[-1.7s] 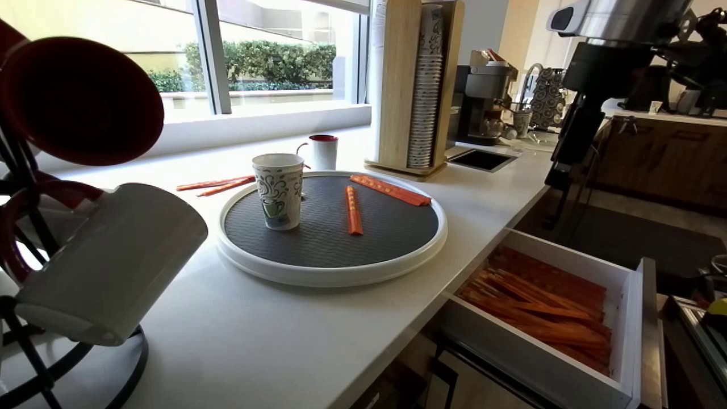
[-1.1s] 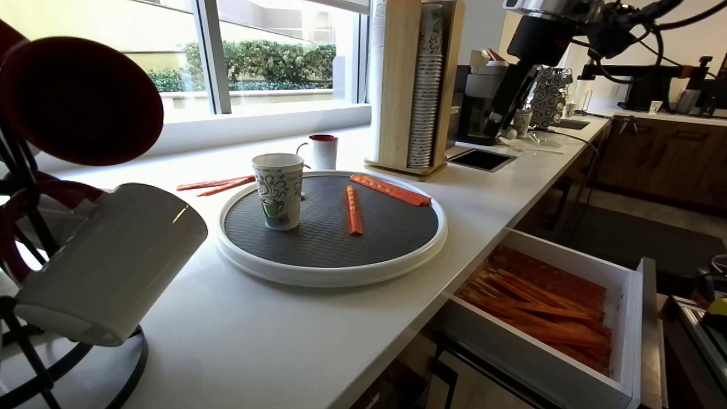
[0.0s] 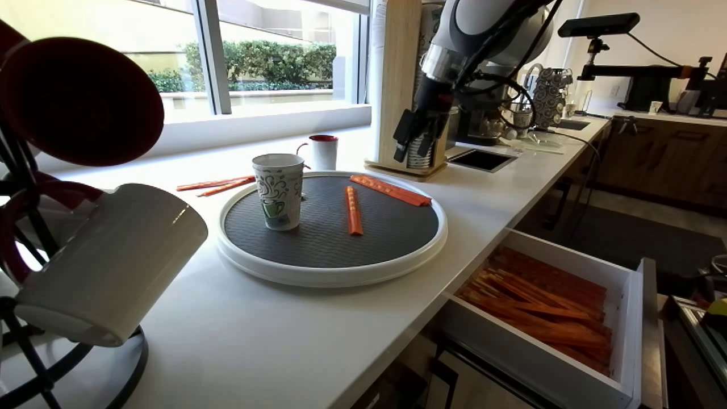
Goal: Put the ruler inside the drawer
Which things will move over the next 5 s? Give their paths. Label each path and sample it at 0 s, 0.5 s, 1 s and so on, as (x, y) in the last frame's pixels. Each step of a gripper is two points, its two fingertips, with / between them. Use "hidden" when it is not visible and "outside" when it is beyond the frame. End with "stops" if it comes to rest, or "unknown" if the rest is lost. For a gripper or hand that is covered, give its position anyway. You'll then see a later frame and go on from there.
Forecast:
flat orange ruler-like packet: (390, 190) (390, 190) (390, 190) (390, 190) (387, 190) (385, 188) (384, 186) (386, 179) (410, 173) (448, 190) (464, 199)
gripper: (420, 156)/(400, 161) (420, 155)/(398, 159) (414, 168)/(393, 172) (403, 182)/(386, 187) (394, 190)/(384, 193) (391, 189)/(385, 192) (387, 191)/(384, 192) (388, 183)/(386, 184) (412, 176)/(409, 177) (450, 195)/(446, 196) (491, 206)/(488, 208)

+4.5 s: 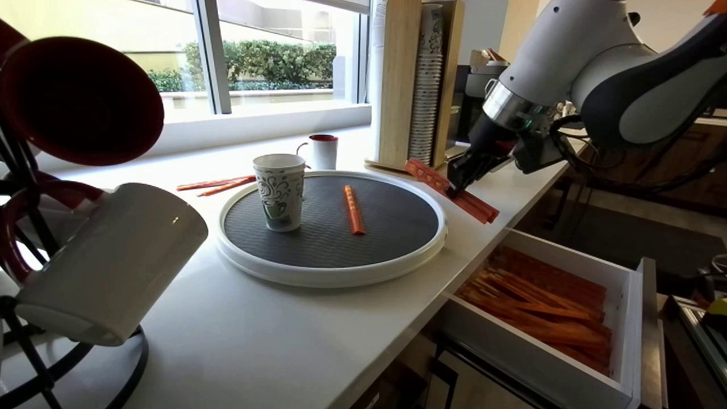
flat orange ruler-like packet: (451, 191) (465, 200) (478, 209) (491, 219) (501, 243) (522, 258) (540, 275) (538, 294) (529, 305) (526, 309) (525, 311)
gripper: (453, 195)/(449, 196) (492, 206)/(488, 208) (491, 208)/(488, 210) (492, 221)/(489, 224) (503, 245)/(498, 248) (525, 256)/(519, 258) (538, 280)/(532, 281) (542, 304)/(536, 306) (525, 311)/(520, 313) (520, 305)/(507, 319) (500, 273)/(478, 300)

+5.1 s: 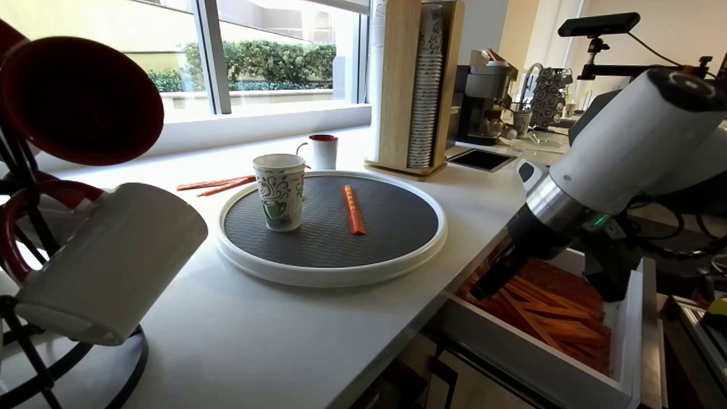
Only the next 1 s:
gripper: (497, 269)/(475, 296) (481, 250)/(463, 262) (504, 258)/(486, 261)

